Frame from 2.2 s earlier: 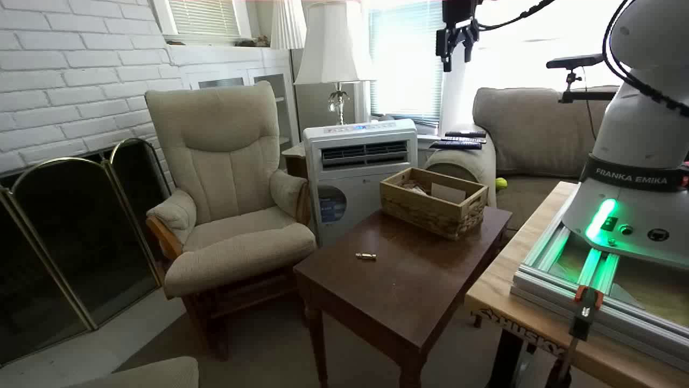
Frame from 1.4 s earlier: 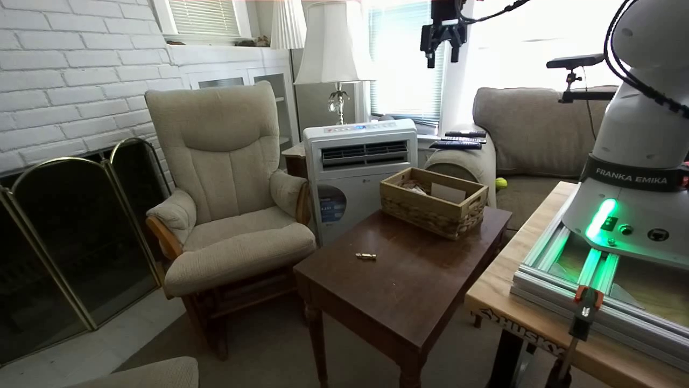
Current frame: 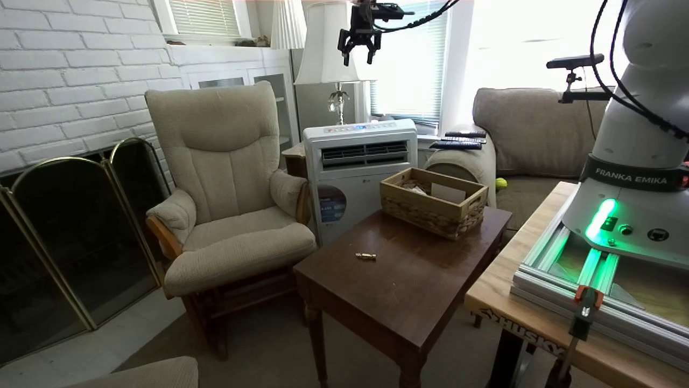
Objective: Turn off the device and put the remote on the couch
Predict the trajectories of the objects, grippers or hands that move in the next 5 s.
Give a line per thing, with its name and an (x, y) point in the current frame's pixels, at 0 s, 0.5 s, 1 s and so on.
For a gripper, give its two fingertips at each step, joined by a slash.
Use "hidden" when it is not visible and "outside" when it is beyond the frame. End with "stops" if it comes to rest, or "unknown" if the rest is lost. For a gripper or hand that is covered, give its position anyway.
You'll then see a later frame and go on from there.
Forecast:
gripper: (369, 64)/(347, 66) (359, 73)/(338, 77) (346, 84)/(326, 89) (342, 97)/(328, 101) (333, 109)/(329, 110) (331, 111)/(331, 111) (330, 115)/(329, 115) (330, 121)/(330, 121) (330, 125)/(330, 125) stops

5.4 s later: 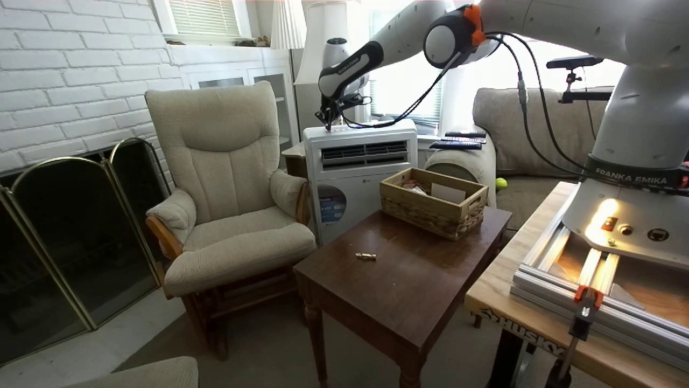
gripper: (329, 129)/(328, 129) (330, 129)/(330, 129) (330, 129)/(330, 129) (330, 129)/(330, 129) (330, 129)/(329, 129) (332, 110)/(332, 110) (354, 111)/(354, 111) (379, 122)/(379, 122) (403, 129)/(399, 132) (408, 139)/(400, 146) (418, 157)/(409, 165)

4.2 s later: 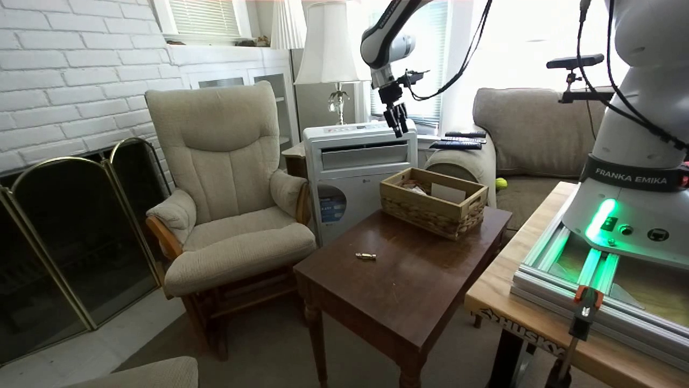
gripper: (406, 132)/(401, 137) (413, 146)/(404, 154) (420, 162)/(411, 171) (415, 170)/(406, 180) (417, 175)/(408, 186) (415, 181)/(407, 192) (414, 183)/(406, 194) (417, 184)/(410, 193) (417, 189)/(412, 197) (417, 193)/(410, 200) (417, 195)/(408, 200)

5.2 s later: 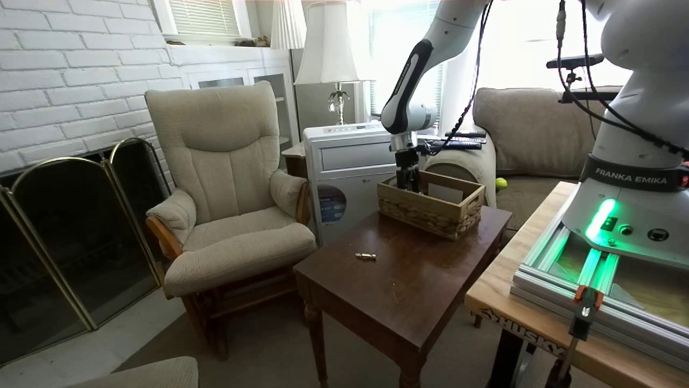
gripper: (417, 195)/(408, 200) (417, 196)/(408, 200) (415, 200)/(410, 202) (414, 199)/(406, 203) (412, 200)/(406, 204) (411, 199)/(405, 202) (408, 179)/(403, 182) (412, 168)/(404, 173) (412, 180)/(404, 187) (415, 190)/(406, 197) (414, 191)/(404, 198)

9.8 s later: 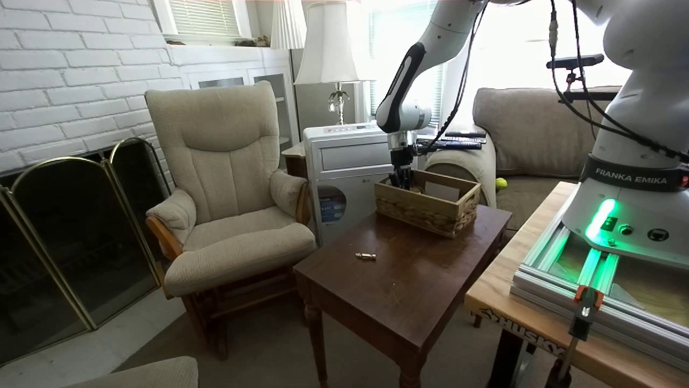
black remote control: hidden hidden hidden hidden hidden hidden hidden (402, 188) (403, 183) (405, 179) (407, 173)
flat whitish packet: hidden hidden hidden hidden hidden hidden (415, 196) (414, 193) (413, 189) (412, 186) (413, 181)
gripper: (409, 198)/(404, 200) (409, 199)/(403, 201) (411, 198)/(400, 202) (409, 201)/(402, 203) (409, 201)/(402, 203) (409, 200)/(401, 203) (407, 196)/(400, 199) (406, 188)/(399, 190) (406, 182)/(399, 184) (408, 178)/(401, 180) (411, 172)/(404, 173)

